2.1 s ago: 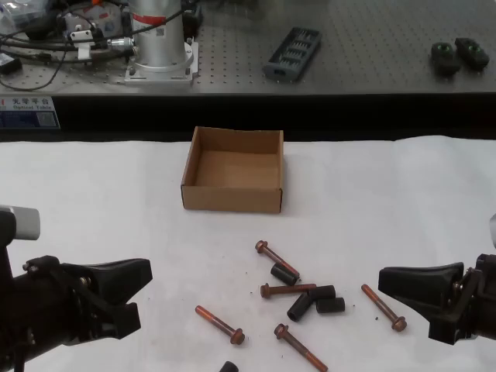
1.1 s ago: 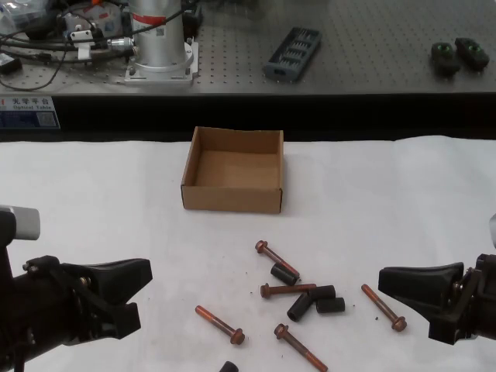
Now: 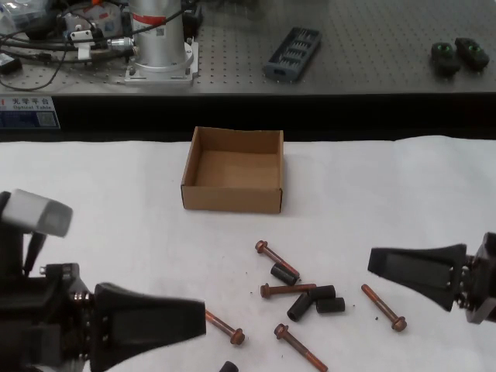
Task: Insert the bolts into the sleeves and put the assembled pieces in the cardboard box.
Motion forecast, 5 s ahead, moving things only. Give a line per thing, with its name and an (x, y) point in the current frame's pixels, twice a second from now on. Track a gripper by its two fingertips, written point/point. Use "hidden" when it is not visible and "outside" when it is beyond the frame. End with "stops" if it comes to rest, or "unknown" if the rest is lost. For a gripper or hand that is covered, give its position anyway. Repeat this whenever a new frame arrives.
rusty flange bolt: (221, 325) (221, 325) (221, 325) (221, 325) (221, 325) hidden hidden hidden hidden hidden (196, 303)
robot's left gripper: (195, 318)/(195, 318) (195, 309)/(195, 308) (190, 272)/(190, 271) (215, 278)/(216, 279) (208, 280)/(209, 294) (239, 337)/(234, 353) (238, 316)/(231, 331) (217, 302)/(208, 320) (212, 284)/(203, 305) (217, 287)/(207, 307) (211, 300)/(204, 316)
robot's right gripper: (376, 254)/(376, 254) (378, 245)/(378, 246) (380, 200)/(380, 201) (391, 221)/(394, 220) (402, 251)/(404, 250) (407, 252)/(410, 251) (414, 286)/(417, 285) stops

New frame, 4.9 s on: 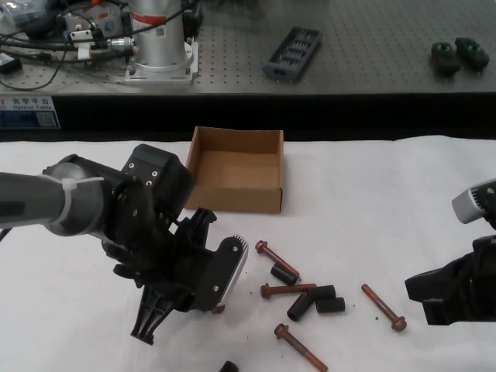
rusty flange bolt: (197, 302) (193, 305) (218, 271) (223, 178) (163, 157) (142, 157) (135, 156) (133, 156) (136, 159) (140, 162) (150, 172)
black sleeve: (322, 294) (322, 294) (322, 294) (322, 294) (322, 294) (320, 291) (319, 288) (318, 286) stops
robot's left gripper: (214, 296)/(206, 312) (205, 314)/(201, 321) (214, 292)/(216, 298) (235, 156)/(241, 155) (164, 150)/(168, 147) (131, 160)/(134, 156) (123, 147)/(126, 144) (127, 149)/(130, 146) (127, 149)/(130, 146) (136, 155)/(141, 154) (149, 164)/(153, 164)
robot's right gripper: (415, 289)/(417, 288) (415, 289)/(417, 288) (414, 288)/(417, 287) (394, 272)/(396, 270) (350, 305)/(357, 292) (323, 323)/(324, 313) (330, 321)/(330, 319) (338, 315)/(338, 313) (322, 299)/(323, 282) (324, 316)/(323, 299) (336, 318)/(335, 302)

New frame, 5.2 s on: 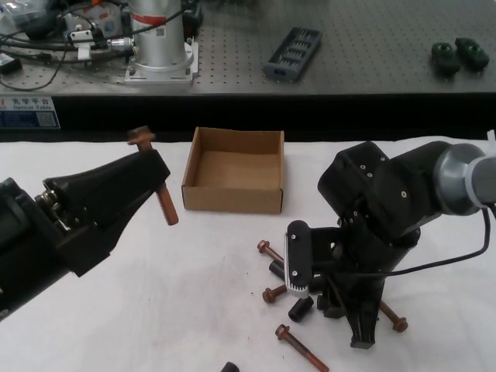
rusty flange bolt: (155, 176) (151, 172) (136, 160) (190, 204) (238, 248) (250, 246) (265, 249) (277, 253) (281, 256) (283, 258) (286, 261)
black sleeve: (331, 302) (323, 295) (302, 276) (288, 262) (304, 294) (308, 305) (306, 301) (302, 302) (299, 310) (295, 318) (290, 326)
robot's left gripper: (152, 167)/(156, 167) (152, 167)/(156, 167) (132, 152)/(137, 152) (189, 197)/(194, 198) (243, 256)/(249, 258) (250, 248)/(256, 251) (272, 243)/(277, 247) (276, 248)/(281, 251) (283, 255)/(287, 259) (282, 245)/(286, 248) (285, 250)/(289, 254)
robot's right gripper: (341, 319)/(340, 302) (341, 314)/(340, 306) (300, 274)/(303, 267) (284, 262)/(287, 258) (302, 308)/(305, 303) (306, 316)/(309, 310) (300, 312)/(303, 306) (297, 317)/(300, 311) (294, 323)/(296, 316) (294, 325)/(295, 318) (293, 333)/(293, 325)

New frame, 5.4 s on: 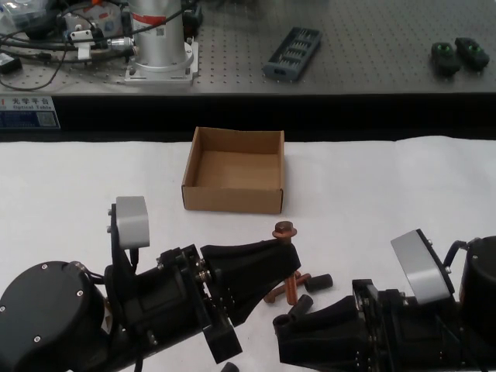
black sleeve: (286, 332) (288, 321) (288, 319) (288, 322) (292, 317) (296, 313) (301, 308) (301, 310) (300, 315) (298, 320) (297, 322)
robot's left gripper: (289, 257)/(292, 261) (288, 256)/(292, 260) (283, 258)/(287, 261) (287, 263)/(290, 266) (289, 265)/(293, 268) (280, 252)/(284, 255) (282, 256)/(286, 258) (286, 256)/(289, 258) (286, 260)/(290, 263) stops
robot's right gripper: (282, 347)/(282, 339) (283, 331)/(285, 324) (283, 331)/(285, 323) (283, 331)/(285, 323) (295, 317)/(297, 310) (296, 319)/(298, 312) (296, 320)/(298, 313) (296, 323)/(298, 316) (296, 329)/(297, 322) (294, 333)/(294, 326) (294, 337)/(294, 329)

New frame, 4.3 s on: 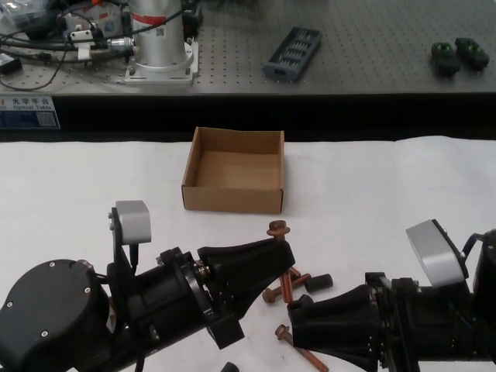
rusty flange bolt: (283, 261) (284, 264) (286, 264) (289, 266) (288, 268) (288, 269) (287, 268) (292, 272) (296, 285) (295, 293) (279, 231)
black sleeve: (299, 319) (297, 322) (297, 322) (297, 322) (296, 320) (296, 317) (295, 311) (297, 308) (298, 307) (295, 293) (278, 226)
robot's left gripper: (286, 260)/(290, 263) (289, 266)/(292, 269) (286, 256)/(290, 259) (290, 262)/(293, 264) (291, 263)/(294, 266) (290, 266)/(294, 268) (289, 264)/(292, 266) (295, 266)/(299, 268) (305, 283)/(309, 290) (304, 287)/(322, 322) (218, 224)/(240, 235)
robot's right gripper: (295, 332)/(295, 325) (294, 335)/(293, 328) (294, 337)/(294, 329) (294, 333)/(294, 326) (294, 331)/(294, 323) (293, 328)/(294, 321) (292, 322)/(293, 315) (292, 313)/(293, 307) (294, 323)/(294, 317) (293, 316)/(293, 309) (287, 218)/(290, 213)

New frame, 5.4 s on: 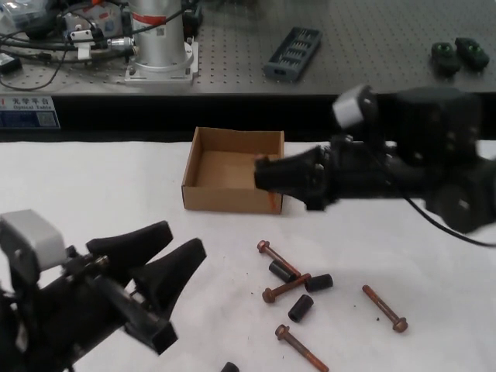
rusty flange bolt: (267, 182) (243, 151) (247, 153) (243, 177) (232, 183) (227, 185) stops
black sleeve: (264, 171) (240, 141) (246, 149) (243, 179) (230, 183) (225, 184) stops
robot's left gripper: (172, 239)/(197, 253) (149, 261)/(170, 275) (129, 273)/(150, 290) (135, 291)/(155, 308) (150, 301)/(172, 318) (188, 282)/(209, 291) (211, 306)/(233, 302) (251, 333)/(269, 323) (289, 320)/(306, 308) (276, 354)/(295, 341) (273, 350)/(289, 334)
robot's right gripper: (251, 170)/(254, 167) (232, 137)/(235, 136) (248, 135)/(253, 134) (241, 154)/(255, 155) (248, 189)/(257, 186) (311, 275)/(320, 270) (349, 308)/(360, 303) (374, 280)/(388, 275) (362, 286)/(375, 280) (360, 291)/(364, 289) (393, 250)/(396, 248)

